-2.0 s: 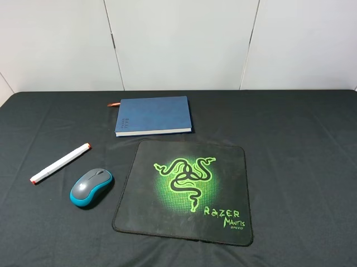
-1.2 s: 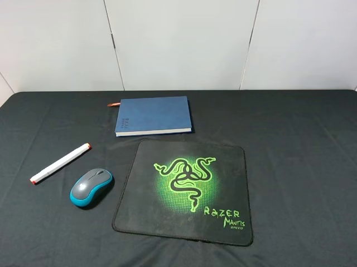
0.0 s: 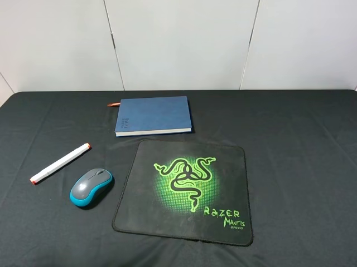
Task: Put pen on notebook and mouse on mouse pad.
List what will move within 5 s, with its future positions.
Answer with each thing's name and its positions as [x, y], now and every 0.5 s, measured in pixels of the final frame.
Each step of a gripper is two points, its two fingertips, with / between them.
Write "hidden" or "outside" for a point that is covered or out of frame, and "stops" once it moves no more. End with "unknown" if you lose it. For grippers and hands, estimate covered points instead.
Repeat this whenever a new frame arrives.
gray and teal mouse: [91, 187] [91, 187] [91, 187] [91, 187] [91, 187] [87, 187] [85, 174] [99, 154] [131, 156] [171, 176] [181, 179]
black robot gripper: outside [0, 174]/[52, 182] [44, 190]/[90, 201] [57, 187]/[96, 197] [70, 184]/[101, 193] [75, 183]/[98, 191] [73, 170]/[97, 178] [87, 149]/[112, 157] [119, 152]/[144, 160] [161, 172]/[183, 180] [171, 175]/[193, 184]

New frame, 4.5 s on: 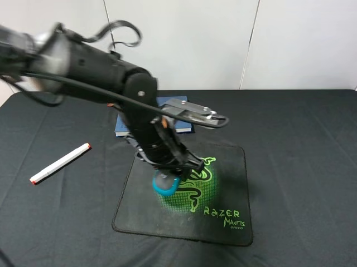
gray and teal mouse: [172, 177] [181, 179] [188, 181] stops
black robot gripper: [162, 173]/[185, 181] [171, 175]/[193, 184] [177, 177]/[201, 187] [166, 170]/[207, 190] [144, 155]/[191, 177] [86, 153]/[134, 172] [36, 149]/[85, 164] [15, 146]/[61, 157] [29, 156]/[68, 168] [38, 157]/[76, 169] [44, 160]/[79, 170]

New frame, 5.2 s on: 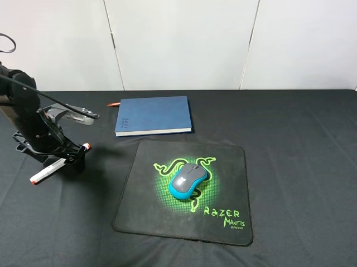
white marker pen with red ends: [60, 164] [55, 154] [51, 145] [52, 132] [78, 106] [101, 104] [124, 109] [147, 114] stops
black robot gripper: [47, 165]/[80, 173] [46, 156]/[69, 162] [44, 146]/[58, 151] [49, 133]/[55, 137] [76, 107]/[81, 110] [100, 105]/[104, 108] [123, 110]/[126, 114] [146, 115]/[149, 119] [144, 112]/[153, 123] [139, 102]/[155, 122] [129, 71]/[153, 94]

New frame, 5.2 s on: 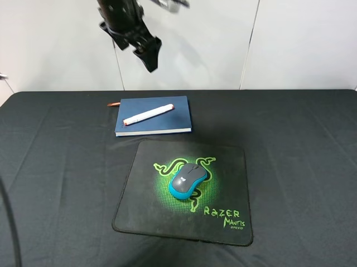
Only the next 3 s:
black robot gripper: [123, 50]/[151, 72] [73, 50]/[111, 72] [0, 114]/[48, 129] outside outside outside outside

